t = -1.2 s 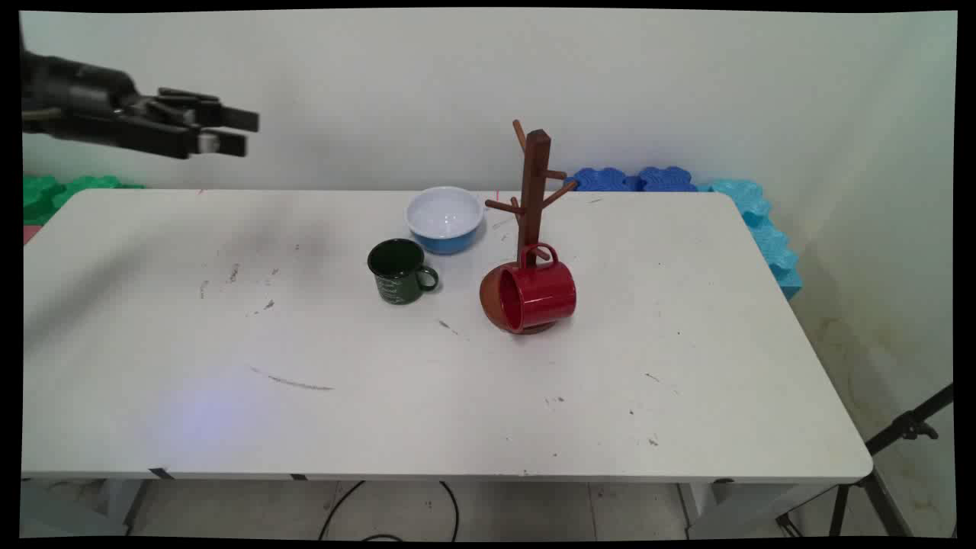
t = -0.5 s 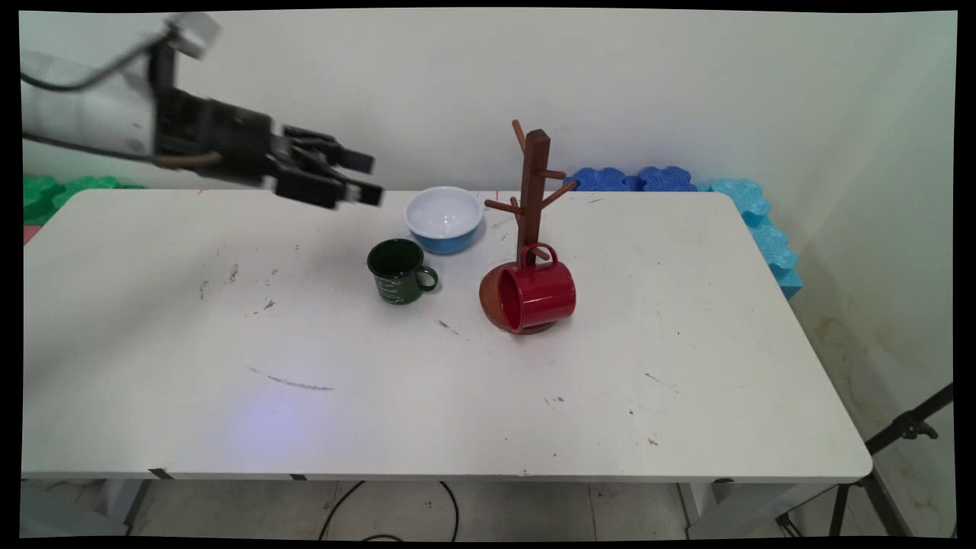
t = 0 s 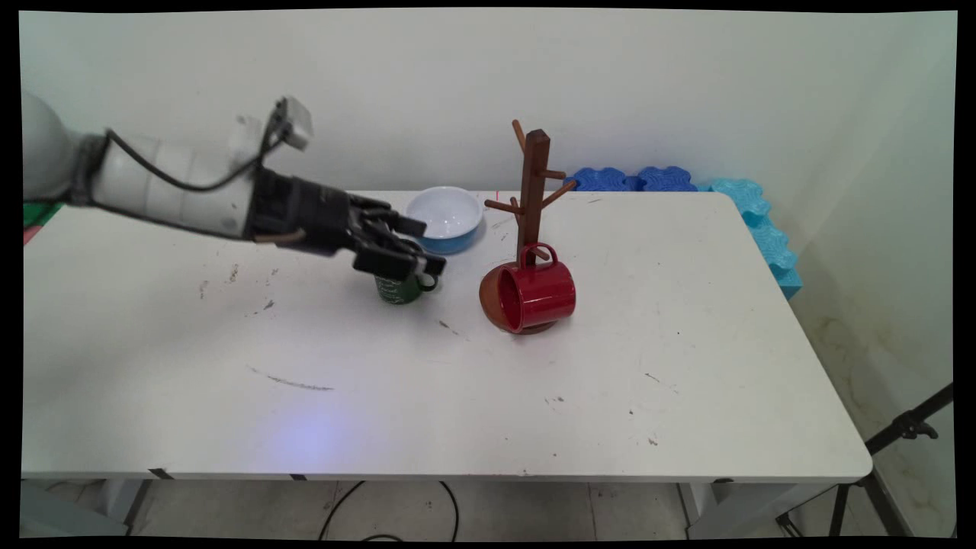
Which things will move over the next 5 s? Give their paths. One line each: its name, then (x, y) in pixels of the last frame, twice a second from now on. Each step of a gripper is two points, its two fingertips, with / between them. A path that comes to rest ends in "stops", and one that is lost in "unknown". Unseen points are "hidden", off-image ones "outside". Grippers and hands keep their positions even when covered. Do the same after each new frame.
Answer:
gripper: (445, 267)/(425, 229) (471, 303)/(446, 267) (488, 321)/(459, 286) (511, 323)/(481, 291) (538, 319)/(507, 289) (553, 319)/(523, 289) (558, 310)/(545, 298) (557, 307)/(551, 302) (559, 307)/(553, 302) (563, 312)/(557, 307) (553, 321)/(547, 315)

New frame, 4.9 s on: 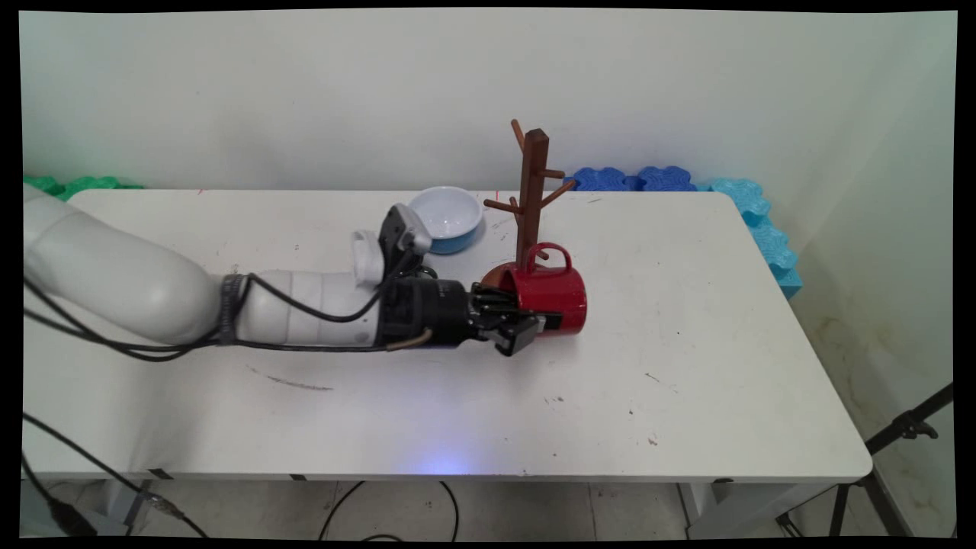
red mug: (544, 297) (515, 290) (483, 281) (435, 265) (390, 255) (377, 262) (363, 278) (352, 294) (366, 312) (377, 322) (385, 325)
gripper: (561, 322)/(555, 316) (529, 318)/(524, 312) (493, 312)/(490, 306) (440, 294)/(439, 288) (392, 285)/(390, 279) (373, 292)/(373, 286) (357, 309)/(357, 303) (343, 326)/(344, 320) (357, 344)/(359, 338) (369, 353)/(371, 346) (376, 364)/(380, 340)

